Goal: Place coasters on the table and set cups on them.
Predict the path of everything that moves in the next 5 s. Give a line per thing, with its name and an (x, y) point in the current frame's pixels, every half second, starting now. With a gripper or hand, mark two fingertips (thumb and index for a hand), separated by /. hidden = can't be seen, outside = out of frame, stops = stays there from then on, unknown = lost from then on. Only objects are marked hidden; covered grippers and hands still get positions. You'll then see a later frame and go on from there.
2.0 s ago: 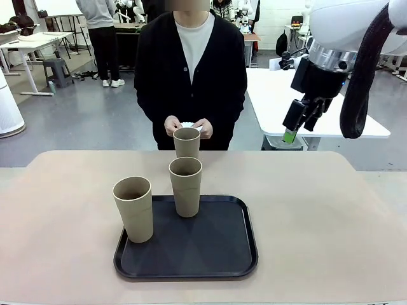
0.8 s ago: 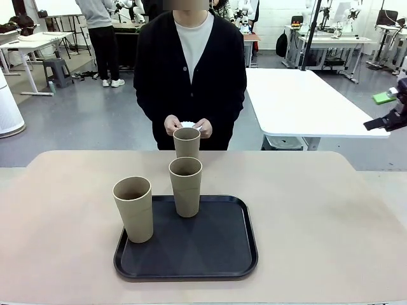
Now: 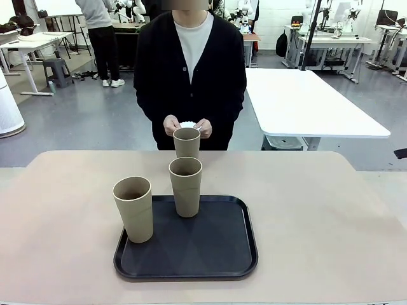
white scalloped coaster: (188, 127) (186, 127) (158, 125) (106, 155) (83, 177) (83, 179) stops
white scalloped coaster: (189, 128) (189, 128) (190, 127) (194, 127) (193, 127) (188, 129) (183, 130) (182, 131) (181, 131) (187, 130) (190, 130)
hand on the left: (180, 126)/(178, 130) (178, 127)/(177, 131) (150, 125)/(151, 129) (100, 152)/(96, 152) (101, 161)/(94, 160) (139, 146)/(135, 147) (176, 130)/(176, 135) (175, 131)/(175, 135) (174, 130)/(174, 135) (179, 129)/(177, 133) (181, 129)/(180, 133)
robot's left gripper: outside outside outside outside outside outside outside (9, 163)/(28, 146) (41, 182)/(58, 157) (38, 179)/(55, 155) (63, 179)/(79, 159)
robot's right gripper: (397, 155)/outside (398, 163)/outside stops

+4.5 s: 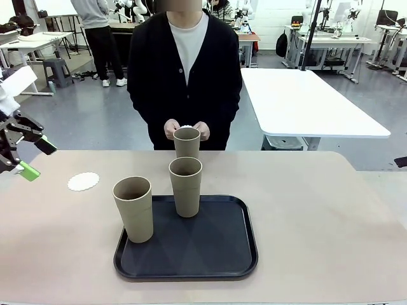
white scalloped coaster: (187, 130) (190, 130) (192, 129) stops
hand on the left: (179, 129)/(177, 133) (181, 129)/(180, 133) (184, 128)/(183, 133) stops
robot's left gripper: (38, 179)/(55, 155) (63, 179)/(79, 159) (70, 198)/(93, 176) (60, 209)/(85, 186) (79, 214)/(97, 191) (84, 214)/(100, 192) (85, 214)/(101, 192) (92, 218)/(106, 196) (99, 219)/(115, 197) (105, 220)/(120, 198) (116, 219)/(129, 197)

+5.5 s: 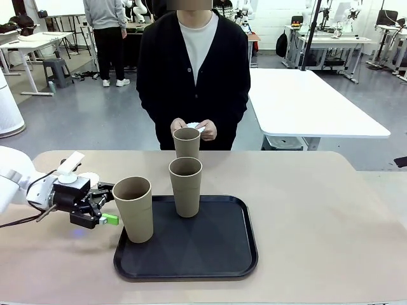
tan cup: (134, 208) (134, 208) (137, 212) (138, 215) (139, 216) (139, 216) (135, 206) (120, 169) (115, 162) (104, 152) (71, 130)
robot's left gripper: (120, 222)/(133, 200) (125, 225)/(139, 203) (130, 230)/(145, 207) (135, 237)/(151, 213) (141, 239)/(154, 221) (144, 238)/(155, 222) (139, 234)/(153, 214) (122, 191)/(139, 172) (118, 189)/(135, 170) (109, 179)/(125, 162) (79, 152)/(92, 138)

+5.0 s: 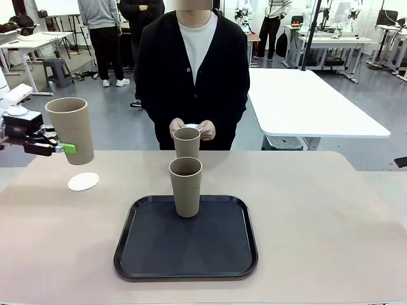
tan cup: (71, 130) (59, 126) (53, 124) (52, 124) (55, 128) (60, 136) (65, 147) (69, 156) (71, 158) (72, 161) (72, 162)
robot's left gripper: (79, 152)/(92, 138) (65, 145)/(76, 131) (59, 143)/(68, 129) (60, 143)/(68, 130) (64, 146)/(72, 134) (66, 153)/(74, 142) (71, 164)/(79, 153) (76, 171)/(84, 158) (78, 174)/(86, 161) (78, 177)/(87, 163) (76, 179)/(86, 164)

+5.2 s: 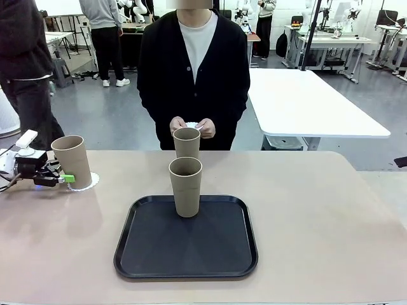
robot's left gripper: (76, 180)/(86, 165) (74, 180)/(84, 165) (65, 182)/(76, 165) (32, 151)/(39, 131) outside/(6, 132) outside outside outside outside outside outside

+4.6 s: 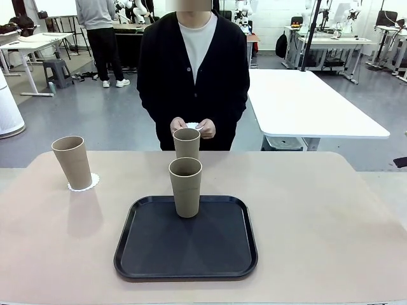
white scalloped coaster: (191, 128) (191, 128) (192, 129) (200, 132) (232, 138) (298, 180) (304, 186) stops
hand on the left: (186, 126)/(183, 131) (185, 127)/(183, 131) (186, 128)/(183, 132) (186, 129)/(183, 133) (184, 130)/(181, 135) (182, 130)/(178, 135) (180, 130)/(177, 135) (179, 128)/(178, 134) (179, 124)/(178, 132) (177, 125)/(177, 133) (170, 134)/(169, 141)
hand on the right: (196, 127)/(199, 132) (196, 128)/(199, 132) (196, 128)/(200, 133) (203, 130)/(206, 135) (235, 136)/(236, 142) (294, 175)/(305, 171) (285, 170)/(293, 170) (213, 137)/(212, 142) (172, 123)/(172, 129) (170, 124)/(170, 130) (181, 133)/(183, 139)
robot's right gripper: (397, 163)/outside (397, 163)/outside (397, 163)/outside (397, 163)/outside (397, 163)/outside (397, 163)/outside (397, 163)/outside (394, 158)/(402, 137) (351, 126)/(353, 127) (296, 123)/(295, 134) (274, 143)/(275, 155)

